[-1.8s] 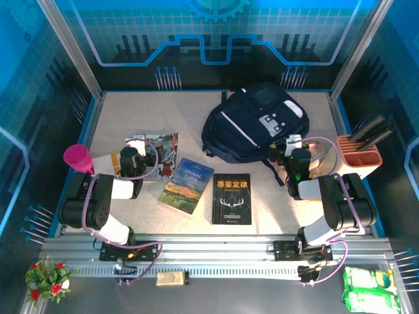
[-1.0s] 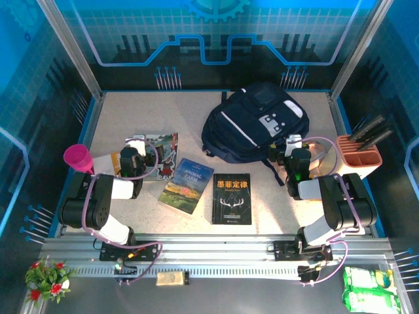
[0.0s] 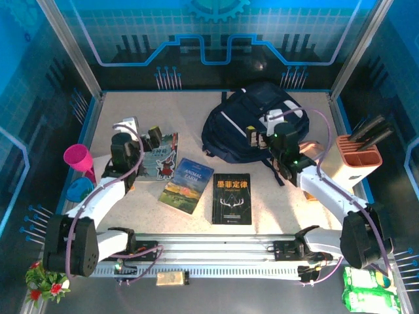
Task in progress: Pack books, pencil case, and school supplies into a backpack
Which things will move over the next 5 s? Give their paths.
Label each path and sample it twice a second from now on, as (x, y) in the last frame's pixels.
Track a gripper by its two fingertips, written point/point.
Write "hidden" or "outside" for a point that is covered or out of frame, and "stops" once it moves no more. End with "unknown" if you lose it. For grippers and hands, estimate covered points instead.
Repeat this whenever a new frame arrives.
navy blue backpack: (255, 123) (255, 123) (253, 123) (245, 123) (237, 122) (231, 122) (231, 122) (232, 121) (233, 118) (232, 116) (231, 115)
left gripper: (157, 129)/(150, 144) (191, 133)/(182, 146) (216, 134)/(206, 146) (207, 129)/(199, 139) (198, 124)/(193, 132) (190, 121)/(187, 126) (189, 119)/(185, 127) (194, 113)/(187, 126) (205, 119)/(193, 133) (233, 150)/(218, 156) (246, 148)/(234, 153)
right gripper: (249, 130)/(259, 144) (248, 136)/(259, 148) (248, 141)/(259, 152) (248, 140)/(259, 151) (248, 138)/(259, 150) (249, 139)/(261, 152) (251, 144)/(260, 154) (253, 143)/(258, 150) (255, 135)/(258, 140) (254, 130)/(257, 133) (251, 125)/(254, 129)

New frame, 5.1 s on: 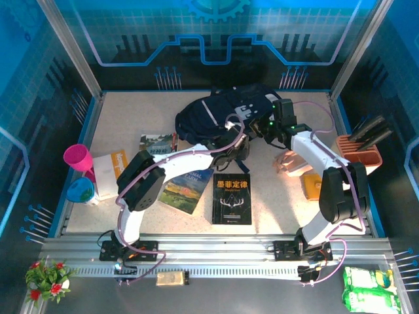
navy blue backpack: (230, 115) (230, 114) (230, 114) (231, 114) (232, 114) (233, 115) (235, 116) (240, 121) (245, 121) (249, 122) (251, 122)
left gripper: (248, 147)/(238, 152) (248, 141)/(240, 147) (246, 142)/(244, 145) (229, 142)/(227, 145) (223, 143)/(221, 146) (220, 144)/(218, 148) (216, 147)/(214, 151) (211, 149)/(209, 152) (217, 149)/(215, 152) (223, 149)/(221, 152) (226, 150)/(224, 153)
right gripper: (251, 124)/(253, 128) (251, 123)/(253, 127) (251, 123)/(253, 127) (253, 122)/(255, 126) (254, 122)/(257, 126) (255, 122)/(258, 126) (257, 124)/(260, 128) (259, 132)/(262, 137) (250, 137)/(255, 146) (241, 142)/(249, 155) (238, 147)/(245, 158)

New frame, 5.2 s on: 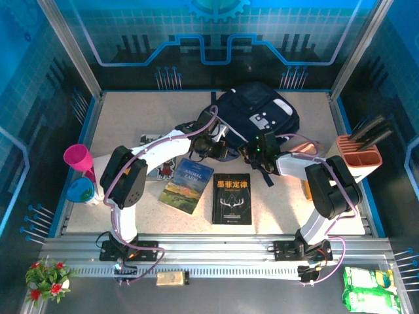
navy blue backpack: (251, 122) (250, 122) (243, 119) (242, 124) (243, 128) (243, 128) (244, 128) (245, 128) (241, 127) stops
left gripper: (226, 150)/(224, 154) (211, 149)/(209, 152) (203, 143)/(201, 147) (225, 157)/(223, 160) (237, 162)/(235, 165) (237, 162)/(235, 165) (231, 160)/(229, 163) (221, 158)/(219, 161) (210, 152)/(208, 155) (211, 152)/(209, 155) (215, 154)/(213, 158)
right gripper: (239, 148)/(244, 158) (242, 147)/(245, 151) (238, 135)/(241, 139) (253, 139)/(256, 143) (263, 151)/(273, 169) (245, 152)/(257, 171) (245, 154)/(253, 167) (251, 156)/(254, 160) (254, 146)/(257, 150) (263, 145)/(266, 151) (257, 141)/(270, 160)

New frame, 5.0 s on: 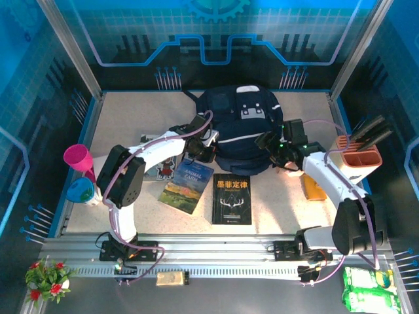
navy blue backpack: (240, 129) (240, 129) (239, 128) (238, 127) (237, 126) (236, 124) (230, 122) (227, 122) stops
left gripper: (215, 154)/(213, 158) (217, 156)/(215, 159) (217, 156)/(215, 159) (216, 154)/(214, 157) (212, 145)/(210, 149) (208, 137)/(206, 141) (201, 135)/(193, 141) (204, 147)/(189, 157) (215, 164)/(197, 175) (223, 181)/(206, 192) (224, 188)/(211, 199)
right gripper: (257, 141)/(270, 160) (242, 151)/(257, 170) (243, 153)/(253, 167) (247, 156)/(250, 162) (247, 153)/(250, 159) (247, 151)/(250, 156) (231, 148)/(239, 157) (228, 154)/(242, 163) (237, 168)/(250, 175) (242, 184)/(253, 190) (243, 186)/(253, 192)

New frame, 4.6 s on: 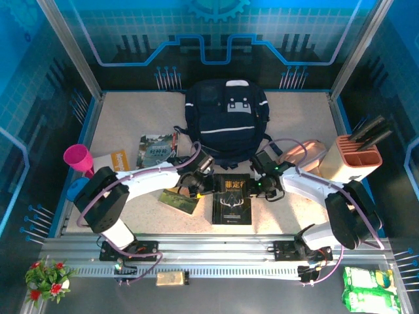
black book with antler cover: (232, 199) (232, 199) (234, 199) (237, 199) (239, 200) (239, 197) (234, 192) (226, 179) (210, 140) (200, 122) (197, 113)
left gripper: (225, 184)/(208, 195) (223, 189)/(212, 200) (225, 193)/(215, 202) (226, 197)/(219, 204) (226, 197)/(221, 204) (225, 191)/(223, 196) (222, 184)/(220, 189) (214, 172)/(213, 176) (196, 137)/(195, 141) (191, 124)/(190, 128) (190, 118)/(188, 122)
right gripper: (243, 188)/(253, 193) (243, 186)/(252, 192) (245, 186)/(252, 192) (246, 186)/(253, 192) (248, 186)/(255, 192) (247, 187)/(254, 193) (251, 179)/(261, 186) (255, 167)/(268, 178) (253, 150)/(264, 166) (230, 133)/(237, 153) (212, 119)/(216, 139)

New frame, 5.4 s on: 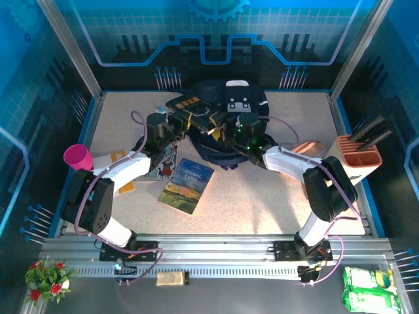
navy blue backpack: (227, 122) (227, 122) (227, 122) (227, 122) (227, 122) (227, 122) (229, 124) (231, 126) (233, 127) (235, 128) (236, 130)
black book with antler cover: (195, 112) (215, 114) (243, 124) (283, 145) (288, 149) (288, 150) (282, 145) (275, 139) (268, 132) (258, 128) (249, 123)
left gripper: (189, 117)/(188, 121) (194, 112)/(189, 127) (207, 114)/(197, 131) (231, 128)/(216, 133) (234, 140)/(221, 140) (229, 144)/(223, 144) (230, 137)/(226, 137) (233, 126)/(230, 127) (236, 118)/(234, 120) (238, 117)/(236, 119) (240, 117)/(238, 119)
right gripper: (211, 118)/(213, 133) (227, 118)/(229, 127) (250, 126)/(252, 132) (283, 148)/(285, 152) (287, 152)/(289, 157) (287, 153)/(289, 157) (285, 148)/(287, 153) (284, 143)/(285, 147) (280, 137)/(281, 142) (269, 133)/(270, 137) (258, 129)/(259, 133)

